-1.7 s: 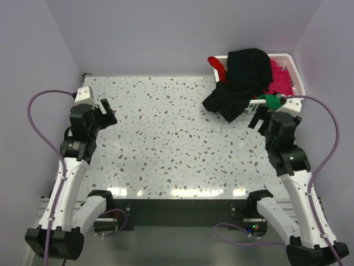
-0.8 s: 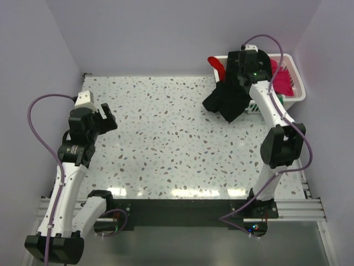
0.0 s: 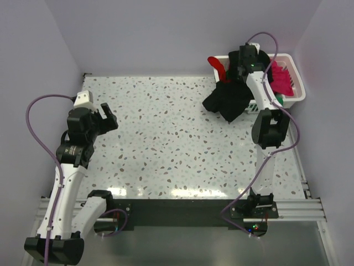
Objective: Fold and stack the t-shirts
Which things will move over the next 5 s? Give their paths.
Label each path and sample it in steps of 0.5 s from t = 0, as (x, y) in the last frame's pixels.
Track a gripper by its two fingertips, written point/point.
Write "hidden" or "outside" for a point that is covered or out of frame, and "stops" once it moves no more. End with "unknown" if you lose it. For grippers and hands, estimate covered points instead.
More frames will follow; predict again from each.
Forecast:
black t-shirt: (249, 73) (242, 60) (196, 71) (171, 105) (168, 112) (168, 112) (168, 112) (168, 112) (165, 111) (165, 102) (166, 114)
pink t-shirt: (273, 80) (270, 83) (259, 86) (256, 86) stops
robot's left gripper: (97, 122)/(115, 117) (93, 122)/(111, 115) (93, 122)/(111, 114) (94, 125)/(111, 117) (128, 140)/(141, 136) (144, 146)/(157, 142) (151, 145)/(161, 142) (156, 145)/(161, 143) (157, 132)/(157, 132) (100, 83)/(100, 83) (87, 80)/(87, 80)
robot's right gripper: (246, 76)/(246, 76) (257, 37)/(257, 38) (206, 3)/(206, 3) (185, 90)/(199, 93) (197, 120)/(209, 121) (198, 118)/(208, 118) (198, 115)/(207, 116) (198, 114)/(206, 115) (201, 117)/(201, 117) (212, 73)/(212, 73) (249, 67)/(249, 67)

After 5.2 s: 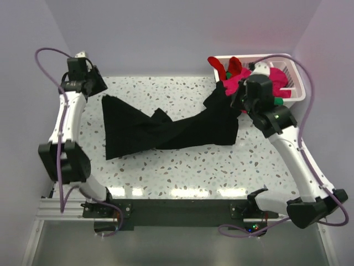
black t-shirt: (164, 130) (165, 133) (165, 133) (165, 133) (166, 133) (168, 129) (168, 123) (168, 117) (170, 90) (177, 64) (162, 104)
robot's left gripper: (99, 89)/(106, 86) (105, 130)/(117, 124) (114, 160)/(124, 154) (116, 161)/(124, 157) (122, 157)/(122, 157) (100, 103)/(100, 103) (36, 55)/(36, 55) (37, 60)/(37, 60) (68, 51)/(68, 51) (6, 55)/(6, 55) (4, 64)/(4, 64)
robot's right gripper: (234, 95)/(235, 95) (229, 115)/(229, 116) (226, 118)/(226, 118) (225, 119)/(225, 119) (225, 119)/(225, 119) (230, 82)/(231, 82) (268, 43)/(269, 43) (272, 15)/(272, 15) (223, 28)/(223, 28) outside outside

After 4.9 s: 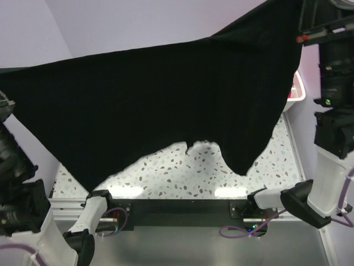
black t-shirt: (160, 95) (169, 141) (169, 152) (169, 152) (169, 151) (166, 140) (162, 127) stops
robot's left gripper: outside (74, 95)/(86, 87) (92, 103)/(106, 95) (105, 142)/(119, 133) (112, 142)/(124, 133) (112, 122)/(124, 115) (110, 110)/(122, 103) (102, 87)/(116, 81) (86, 137)/(100, 127) (87, 155)/(100, 143) (95, 150)/(102, 143)
robot's right gripper: outside (191, 42)/(201, 42) (194, 74)/(212, 74) (190, 115)/(206, 114) (190, 131)/(205, 130) (185, 123)/(200, 122) (180, 110)/(195, 110) (179, 111)/(195, 111) (178, 124)/(193, 123) (177, 131)/(193, 130) (179, 131)/(194, 130)

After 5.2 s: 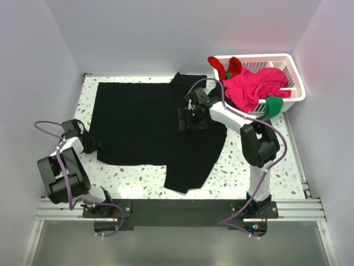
black t-shirt: (160, 127) (156, 127) (157, 127) (160, 125) (169, 120) (169, 120) (169, 120) (169, 120) (168, 119) (165, 122) (165, 122)
robot's left gripper: (98, 147)/(99, 146) (82, 136)/(86, 134) (86, 137)/(91, 134) (102, 137)/(106, 134) (114, 123)/(120, 121) (92, 118)/(103, 111) (97, 145)/(104, 137) (100, 141)/(105, 136) (93, 135)/(94, 134) (90, 146)/(95, 142) (92, 158)/(96, 154)
robot's right gripper: (179, 132)/(194, 132) (180, 133)/(195, 133) (181, 133)/(196, 132) (187, 127)/(202, 127) (194, 120)/(209, 122) (191, 117)/(206, 117) (188, 130)/(203, 130) (188, 132)/(203, 133) stops

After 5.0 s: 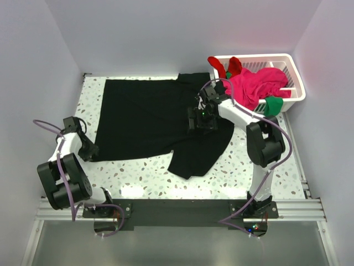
robot's left gripper: (92, 159)/(96, 155) (91, 162)/(95, 158) (92, 157)/(92, 157) (94, 150)/(94, 150) (97, 148)/(97, 148) (98, 147)/(98, 147) (95, 146)/(95, 146) stops
robot's right gripper: (189, 132)/(204, 133) (188, 131)/(203, 131) (191, 138)/(206, 137) (200, 171)/(215, 168) (197, 176)/(210, 175) (206, 177)/(206, 177) (210, 174)/(210, 174) (218, 167)/(223, 166) (217, 182)/(228, 182) (212, 185)/(220, 185) (213, 188)/(213, 188)

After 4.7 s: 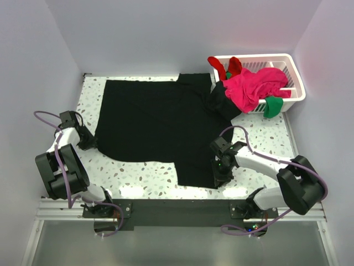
black t-shirt: (166, 126) (166, 127) (167, 128) (166, 129) (165, 126) (164, 119) (164, 116) (164, 116) (164, 116) (164, 116) (162, 125)
robot's left gripper: (96, 145)/(96, 145) (95, 145)/(95, 145) (89, 143)/(89, 143) (84, 147)/(84, 147) (90, 144)/(90, 144) (90, 129)/(90, 129) (95, 122)/(95, 122) (99, 116)/(109, 110) (115, 132)/(126, 125) (115, 136)/(126, 128) (107, 146)/(117, 137)
robot's right gripper: (214, 186)/(217, 186) (213, 190)/(213, 190) (216, 189)/(216, 189) (218, 185)/(218, 185) (210, 150)/(210, 150) (206, 115)/(206, 115) (211, 104)/(211, 104) (200, 101)/(213, 103) (204, 127)/(218, 129) (204, 137)/(217, 138) (205, 152)/(218, 155)

